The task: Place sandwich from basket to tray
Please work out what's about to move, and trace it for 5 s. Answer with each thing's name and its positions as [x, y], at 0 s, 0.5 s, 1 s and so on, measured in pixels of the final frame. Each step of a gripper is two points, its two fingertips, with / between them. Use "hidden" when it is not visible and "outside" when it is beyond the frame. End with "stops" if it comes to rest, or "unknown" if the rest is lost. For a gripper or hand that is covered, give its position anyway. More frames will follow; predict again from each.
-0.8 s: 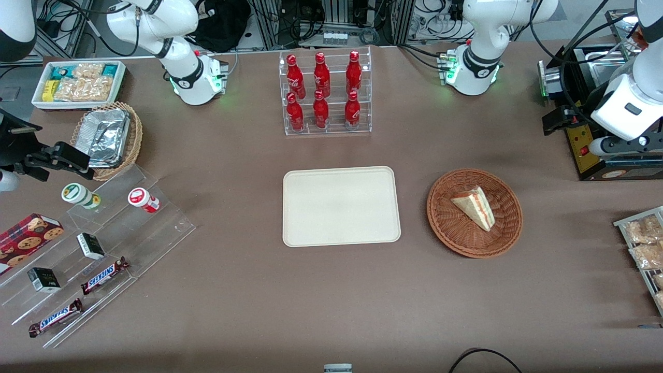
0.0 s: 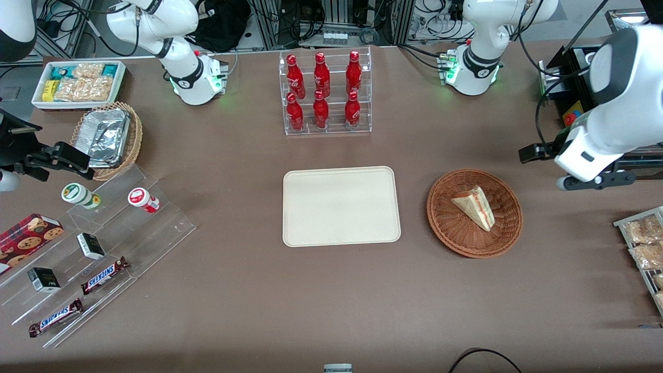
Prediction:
triangular sandwich: [476, 207] [476, 207] [476, 207] [476, 207] [476, 208] [476, 211] [474, 211] [446, 211] [395, 212] [354, 211] [345, 210]
gripper: [524, 160]/[561, 156] [495, 183]/[527, 179] [481, 194]/[507, 181] [474, 203]/[492, 182] [468, 206]/[482, 184] [467, 204]/[476, 192] [475, 204]/[479, 198] [441, 196]/[445, 193] [392, 193]/[397, 192] [350, 194]/[354, 193] [337, 194]/[341, 193]

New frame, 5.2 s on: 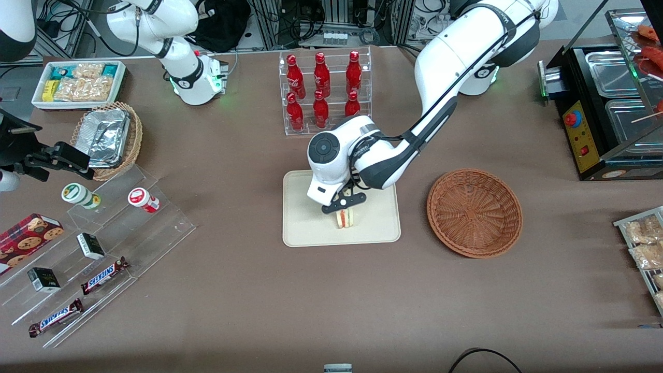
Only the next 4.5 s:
gripper: [339, 193]/[343, 192] [340, 193]/[343, 191] [329, 195]/[344, 190] [324, 196]/[351, 185] [357, 200]/[388, 190] [414, 208]/[447, 195] [460, 195]/[495, 187] [486, 181]/[524, 175] [510, 163]/[549, 160] [538, 143]/[579, 142]

